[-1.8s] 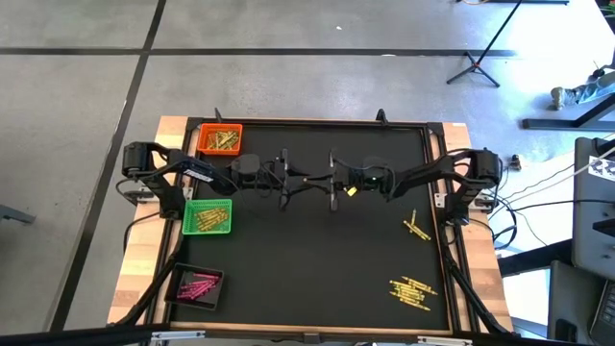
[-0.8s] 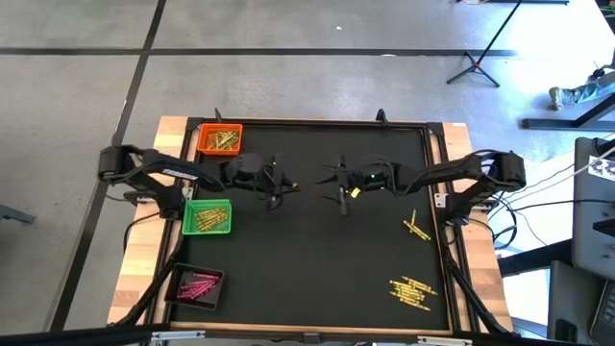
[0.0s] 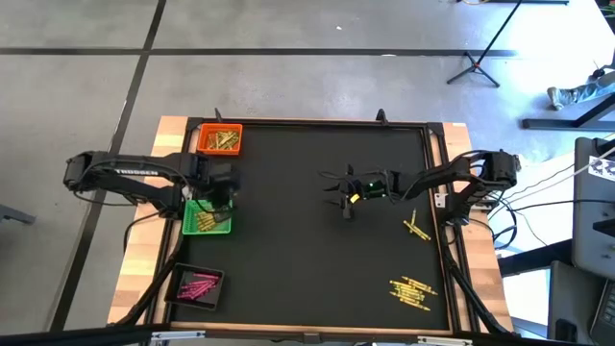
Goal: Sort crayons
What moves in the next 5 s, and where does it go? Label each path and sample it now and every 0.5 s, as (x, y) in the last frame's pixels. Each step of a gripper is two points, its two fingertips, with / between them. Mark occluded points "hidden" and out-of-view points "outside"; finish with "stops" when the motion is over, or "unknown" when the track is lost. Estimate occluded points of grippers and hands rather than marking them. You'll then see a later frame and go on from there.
left gripper: (223, 210)/(223, 214) (221, 210)/(221, 216) (218, 209)/(218, 218) (251, 198)/(251, 209) (294, 189)/(294, 198) (310, 190)/(310, 199) stops
right gripper: (323, 189)/(325, 201) (323, 189)/(325, 201) (323, 189)/(325, 201) (323, 189)/(325, 201) (328, 190)/(330, 201) (353, 193)/(354, 205) (392, 207)/(395, 219) (412, 220)/(407, 230) (415, 224)/(410, 232) (415, 227)/(412, 232) (391, 215)/(390, 219)

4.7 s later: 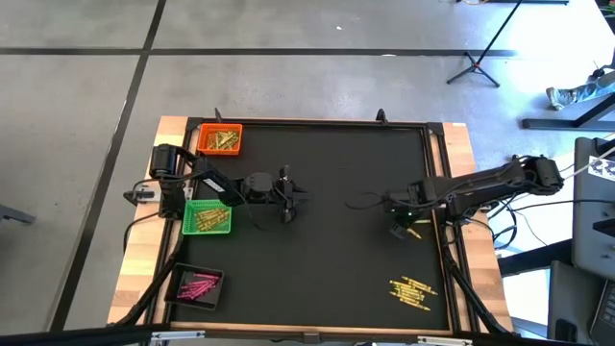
yellow crayon: (411, 231) hidden (333, 190) (323, 194) (322, 195) (318, 196) (303, 195) hidden hidden hidden (215, 220)
yellow-green crayon: (419, 222) (419, 224) (420, 231) (422, 243) stops
left gripper: (310, 191)/(310, 200) (312, 189)/(312, 200) (321, 190)/(322, 204) (325, 189)/(327, 203) (332, 191)/(332, 203) (323, 195)/(323, 199) (306, 194)/(306, 198) (253, 204)/(253, 208) (225, 215)/(224, 219) (222, 216)/(220, 222) (224, 213)/(221, 225)
right gripper: (411, 228)/(408, 232) (376, 207)/(375, 211) (332, 188)/(331, 192) (321, 192)/(321, 196) (320, 193)/(320, 197) (322, 192)/(322, 200) stops

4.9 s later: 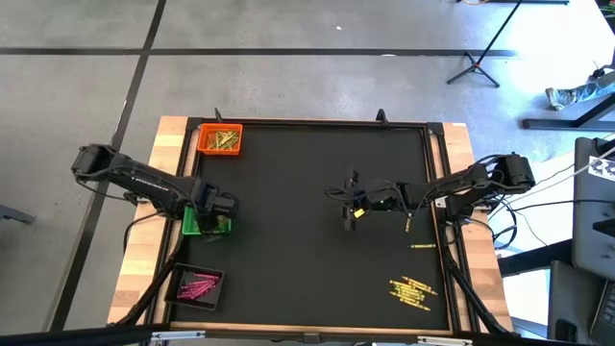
yellow-green crayon: (408, 220) (408, 220) (408, 220) (408, 220) (408, 220) (407, 222) (394, 219) (361, 210) (330, 204) (315, 204) (306, 203)
left gripper: (220, 214)/(217, 226) (239, 209)/(237, 220) (283, 207)/(282, 216) (293, 203)/(293, 212) (302, 200)/(302, 209) (302, 200)/(302, 209) (302, 199)/(302, 208) (301, 193)/(302, 204) (301, 191)/(303, 202) (303, 195)/(305, 206) (305, 198)/(305, 206)
right gripper: (325, 193)/(324, 205) (325, 193)/(324, 205) (350, 195)/(349, 207) (379, 207)/(385, 214) (403, 218)/(413, 220) (404, 222)/(410, 221) (393, 220)/(396, 217) (360, 210)/(362, 211) (329, 203)/(329, 207) (313, 202)/(313, 205) (305, 201)/(305, 205)

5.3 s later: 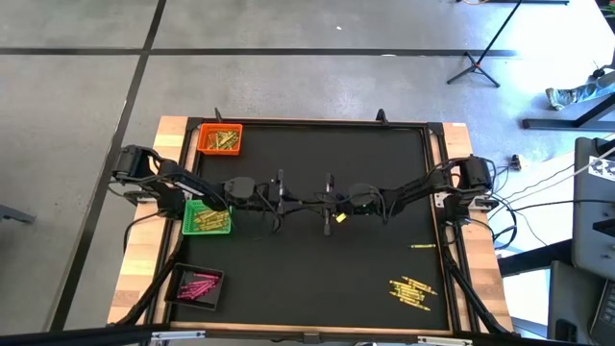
yellow-green crayon: (301, 203) (292, 199) hidden hidden (221, 144) (222, 143) hidden hidden hidden hidden (223, 141)
left gripper: (306, 200)/(306, 207) (295, 197)/(295, 201) (270, 173)/(270, 177) (239, 143)/(240, 146) (221, 142)/(223, 145) (219, 139)/(224, 147) (235, 140)/(239, 149) (260, 141)/(263, 151) (277, 158)/(278, 169) (283, 178)/(283, 189) (287, 197)/(286, 208)
right gripper: (300, 201)/(300, 205) (310, 205)/(312, 216) (317, 209)/(320, 221) (320, 210)/(323, 222) (320, 210)/(323, 222) (320, 210)/(323, 222) (319, 209)/(322, 221) (318, 208)/(321, 219) (330, 207)/(332, 218) (350, 208)/(351, 220) (370, 211)/(370, 224)

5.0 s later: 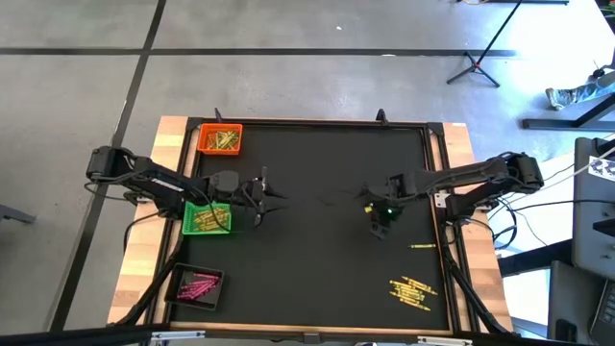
yellow-green crayon: (422, 246) (422, 246) (422, 246) (422, 248) (422, 249) hidden (332, 215) (321, 202) (317, 202) (317, 202) (307, 197)
left gripper: (287, 197)/(286, 208) (287, 197)/(286, 208) (287, 197)/(286, 208) (288, 196)/(287, 207) (288, 196)/(287, 206) (288, 194)/(288, 205) (290, 192)/(290, 204) (302, 194)/(302, 207) (320, 199)/(320, 210) (320, 201)/(320, 205) (310, 196)/(310, 200)
right gripper: (368, 210)/(368, 222) (402, 233)/(403, 245) (416, 240)/(416, 251) (419, 244)/(418, 251) (402, 244)/(402, 248) (361, 235)/(362, 239) (330, 213)/(330, 217) (321, 199)/(321, 203) (316, 200)/(316, 204) (316, 199)/(316, 204) (320, 197)/(320, 208)

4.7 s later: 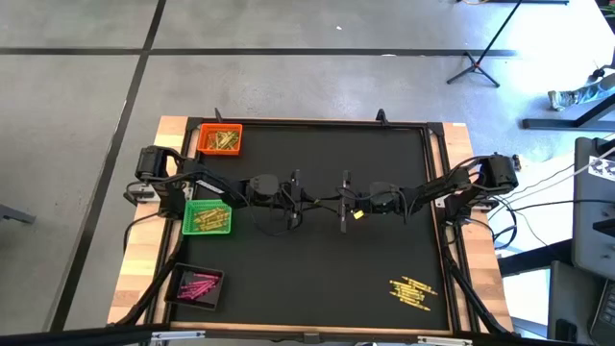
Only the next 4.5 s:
yellow-green crayon: (316, 202) (301, 194) (272, 164) (243, 151) (227, 143) (226, 141) hidden (225, 140) stops
left gripper: (319, 201)/(319, 205) (305, 192)/(305, 196) (272, 163)/(273, 167) (243, 149)/(244, 153) (227, 140)/(231, 147) (233, 139)/(237, 148) (258, 153)/(260, 162) (283, 176)/(284, 186) (291, 187)/(291, 197) (291, 187)/(291, 197)
right gripper: (316, 198)/(316, 206) (323, 197)/(323, 210) (328, 200)/(328, 213) (330, 205)/(331, 217) (331, 208)/(332, 219) (331, 208)/(333, 220) (339, 213)/(341, 225) (365, 237)/(369, 248) (394, 270)/(400, 280) (404, 283)/(409, 293)

